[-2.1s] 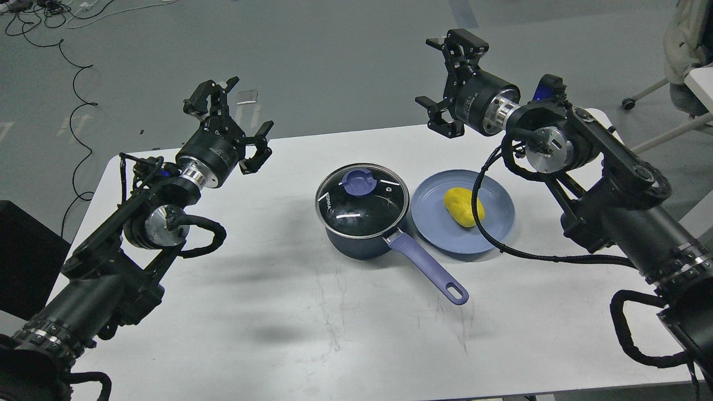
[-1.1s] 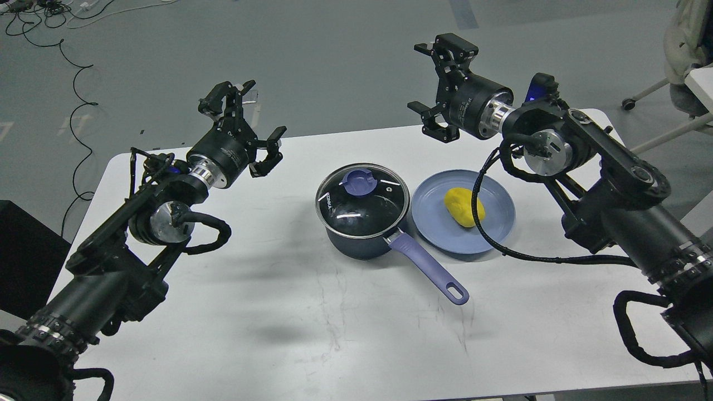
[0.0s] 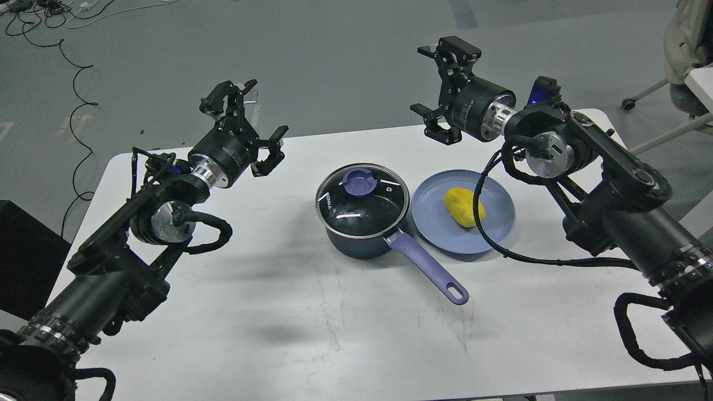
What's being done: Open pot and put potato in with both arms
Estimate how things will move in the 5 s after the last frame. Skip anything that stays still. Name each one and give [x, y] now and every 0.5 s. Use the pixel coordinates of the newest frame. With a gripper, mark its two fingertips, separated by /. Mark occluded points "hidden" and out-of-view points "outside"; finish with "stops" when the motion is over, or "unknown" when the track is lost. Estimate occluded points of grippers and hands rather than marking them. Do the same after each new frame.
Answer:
robot's left gripper: [249, 78]/[280, 119] [225, 58]/[257, 100] [296, 44]/[285, 76] [394, 108]/[356, 85] [404, 171]/[373, 138] [395, 192]/[367, 156] [381, 187]/[352, 156] [380, 195]/[352, 164] [380, 193]/[355, 165] [380, 196]/[357, 169] [377, 192]/[360, 173]
robot's right gripper: [422, 49]/[413, 101] [422, 50]/[413, 103] [425, 47]/[415, 100] [453, 48]/[437, 100] [501, 52]/[478, 102] [520, 50]/[494, 99] [521, 54]/[496, 103] [522, 55]/[497, 104] [525, 60]/[500, 108] stops

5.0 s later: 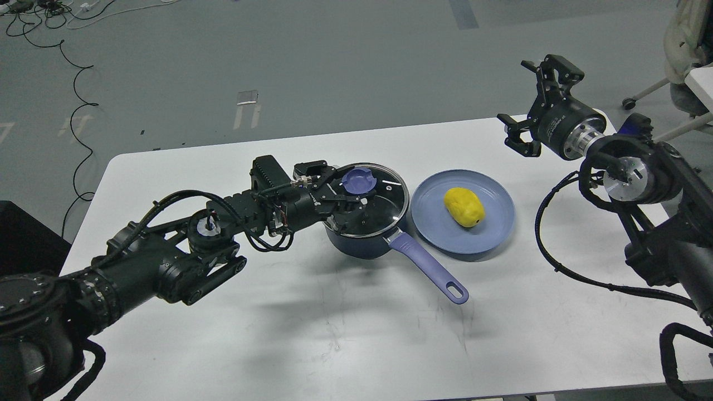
glass lid with blue knob: [362, 200] [327, 201] [276, 203] [234, 212] [224, 241] [218, 244] [211, 240] stops
robot's left gripper: [377, 192]/[360, 172] [380, 166]/[363, 146] [301, 137]/[282, 119] [236, 208]/[216, 193] [237, 228]/[215, 214] [230, 244]/[197, 227] [211, 211]/[175, 203] [200, 128]/[171, 135] [198, 43]/[213, 92] [202, 52]/[216, 100] [197, 54]/[213, 102]
robot's right gripper: [527, 62]/[502, 111] [527, 64]/[503, 112] [525, 64]/[502, 113] [519, 68]/[498, 116] [518, 69]/[497, 117] [519, 69]/[497, 117] [518, 69]/[497, 117] [507, 76]/[491, 125] [474, 118]/[502, 136] [457, 192]/[491, 187] [454, 200]/[475, 197]

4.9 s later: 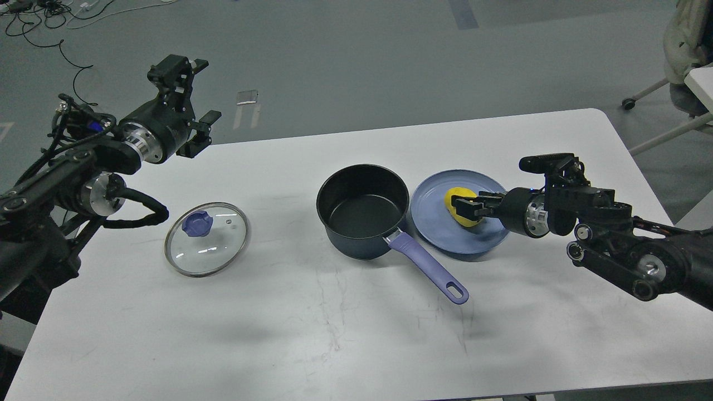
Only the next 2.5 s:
yellow potato: [465, 207] [456, 194] [419, 148] [379, 170] [375, 220] [343, 224]
robot's right gripper: [454, 200]/[477, 197] [455, 193]/[467, 191] [416, 136]/[428, 133] [367, 169]/[403, 158] [349, 131]/[384, 138] unknown

